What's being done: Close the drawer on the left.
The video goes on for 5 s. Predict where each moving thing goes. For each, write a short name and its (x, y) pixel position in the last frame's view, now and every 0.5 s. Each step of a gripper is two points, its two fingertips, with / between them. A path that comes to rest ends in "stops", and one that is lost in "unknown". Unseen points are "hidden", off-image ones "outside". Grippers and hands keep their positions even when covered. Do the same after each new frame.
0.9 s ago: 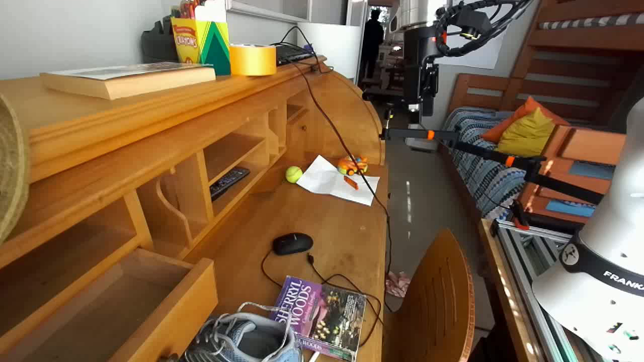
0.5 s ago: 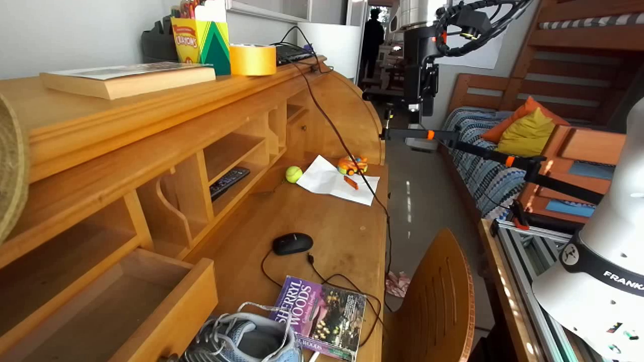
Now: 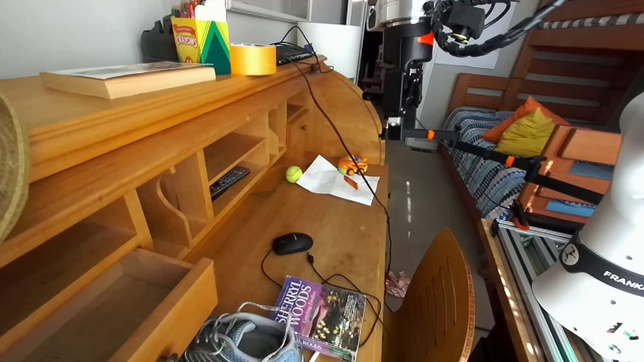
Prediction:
wooden drawer with brass knob: (119, 314) (119, 314) (119, 314) (119, 314) (119, 314) (119, 314) (119, 314) (119, 314) (116, 314) (108, 314) (100, 314)
gripper: (407, 130)/(396, 141) (365, 170)/(347, 193) (334, 226)/(311, 268) (321, 244)/(295, 293) (312, 255)/(284, 309) (273, 292)/outside (235, 313)/outside (202, 321)/outside (192, 319)/outside (173, 308)/outside (170, 309)/outside

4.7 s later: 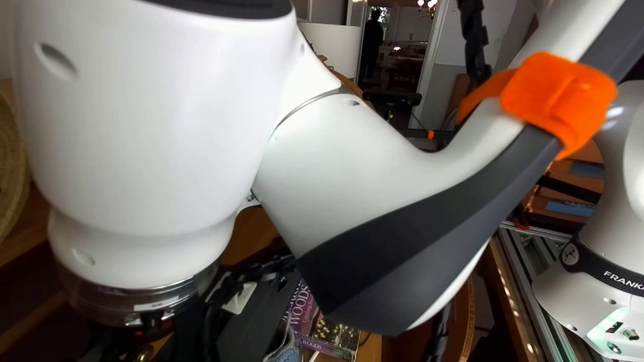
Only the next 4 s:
wooden drawer with brass knob: (105, 314) (98, 314) (92, 314) (89, 313) (80, 310) stops
gripper: (172, 308)/outside (162, 300)/outside (154, 291)/outside (152, 288)/outside (134, 277)/(54, 348) (131, 280)/(54, 351) (136, 280)/(64, 350) (136, 311)/outside (204, 278)/(152, 351)

